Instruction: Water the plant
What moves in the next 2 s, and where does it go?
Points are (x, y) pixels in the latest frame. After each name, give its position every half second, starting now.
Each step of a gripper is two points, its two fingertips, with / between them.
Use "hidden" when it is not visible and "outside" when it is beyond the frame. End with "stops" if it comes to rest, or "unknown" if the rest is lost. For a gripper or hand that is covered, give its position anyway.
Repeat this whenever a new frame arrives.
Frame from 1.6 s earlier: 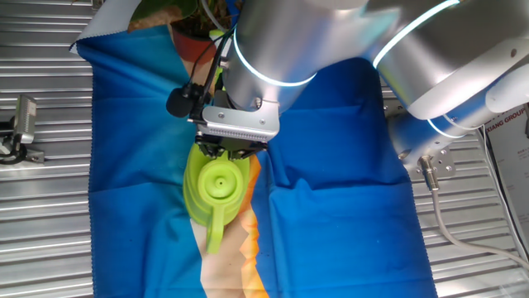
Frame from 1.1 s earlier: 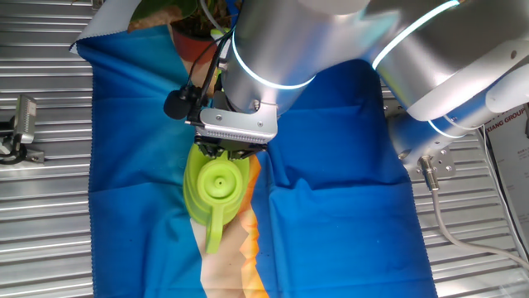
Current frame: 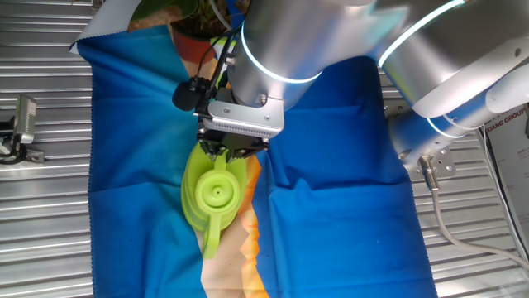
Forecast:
gripper: (225, 158)/(216, 157) (226, 158)/(214, 157) (236, 159)/(206, 154) (250, 154)/(207, 146) (249, 155)/(206, 146)

